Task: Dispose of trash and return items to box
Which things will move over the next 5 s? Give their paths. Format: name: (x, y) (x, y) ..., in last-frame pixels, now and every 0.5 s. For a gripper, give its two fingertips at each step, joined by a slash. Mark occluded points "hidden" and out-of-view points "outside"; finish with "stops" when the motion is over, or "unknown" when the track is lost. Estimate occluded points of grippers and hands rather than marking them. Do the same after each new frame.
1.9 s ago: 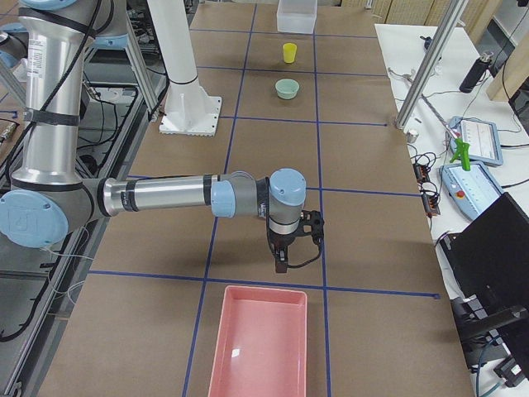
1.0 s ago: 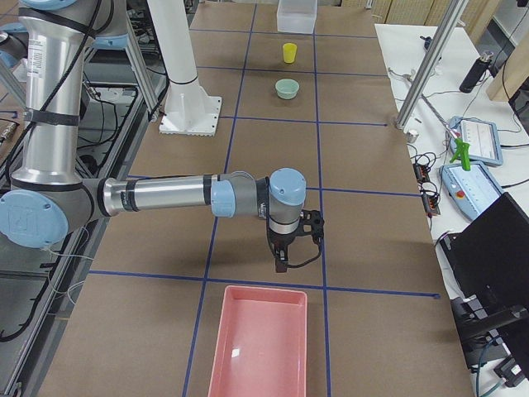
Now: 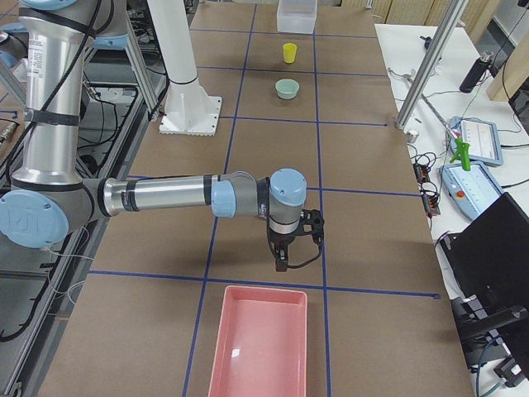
yellow cup: (289, 53) (289, 53) (289, 53) (289, 53) (289, 53) (289, 53) (294, 39) (297, 24) (299, 6) (297, 1) (291, 2)
robot's left gripper: outside (292, 12)/(291, 19) (294, 30)/(294, 38) (293, 38)/(293, 46) (291, 44)/(291, 51) (291, 50)/(291, 52) (290, 45)/(290, 45) (300, 16)/(300, 16) outside outside (288, 1)/(288, 1)
robot's right gripper: (278, 241)/(280, 268) (278, 240)/(280, 268) (278, 240)/(280, 267) (277, 240)/(279, 267) (277, 239)/(279, 267) (277, 238)/(279, 266) (277, 238)/(279, 265) (280, 233)/(282, 260) (286, 219)/(287, 244) (288, 210)/(288, 234) (288, 207)/(288, 231)

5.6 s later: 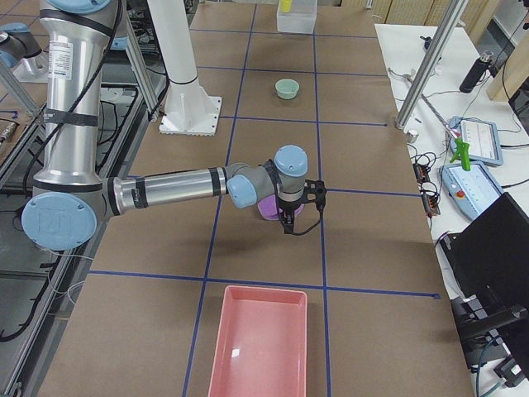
purple cloth: (280, 206) (280, 206) (280, 206) (280, 206) (280, 206) (280, 206) (280, 206) (280, 206) (286, 217) (292, 227) (297, 237)
robot's left gripper: (286, 2)/(286, 3) (289, 1)/(289, 2) (290, 1)/(290, 2) outside outside (301, 0)/(303, 5) (294, 20)/(298, 26) (290, 38)/(296, 44) (283, 58)/(289, 64) (281, 73)/(286, 80) (281, 80)/(286, 87)
robot's right gripper: (288, 207)/(288, 231) (288, 207)/(288, 231) (288, 207)/(288, 231) (288, 205)/(289, 229) (287, 201)/(287, 225) (286, 186)/(284, 208) (284, 180)/(281, 199) (281, 190)/(279, 201) (284, 195)/(284, 196) (295, 207)/(295, 208) (296, 226)/(296, 227)

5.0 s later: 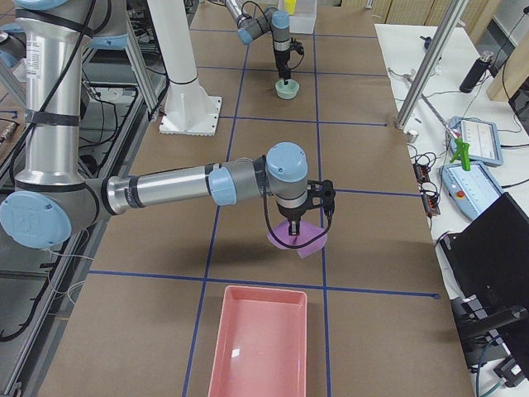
mint green bowl: (287, 88) (290, 84) (293, 79) (297, 62) (304, 31) (301, 19) (297, 12) (294, 8) (295, 11) (295, 14) (296, 17)
purple cloth: (298, 237) (281, 274) (264, 311) (254, 338) (252, 357) stops
robot's left gripper: (281, 80)/(286, 87) (283, 85)/(284, 87) (285, 82)/(285, 82) (294, 65)/(295, 65) (303, 30)/(303, 30) (303, 3)/(303, 4) (297, 2)/(297, 2) (292, 8)/(292, 8) (292, 10)/(292, 10) (294, 10)/(294, 11) (302, 4)/(303, 7)
robot's right gripper: (296, 227)/(296, 227) (290, 250)/(290, 250) (269, 297)/(269, 298) (249, 335)/(249, 336) (247, 347)/(248, 352) (260, 312)/(264, 346) (281, 267)/(285, 300) (286, 249)/(289, 281) (287, 243)/(290, 274) (287, 241)/(290, 271) (286, 239)/(290, 269)

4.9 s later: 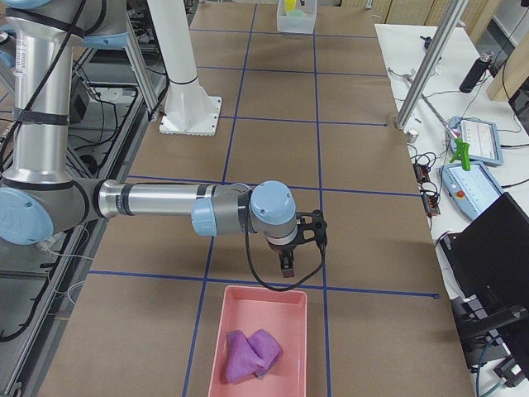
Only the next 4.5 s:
robot's left gripper: (300, 7)/(301, 10) outside/(304, 2) (298, 3)/(298, 9) outside/(292, 7) outside stops

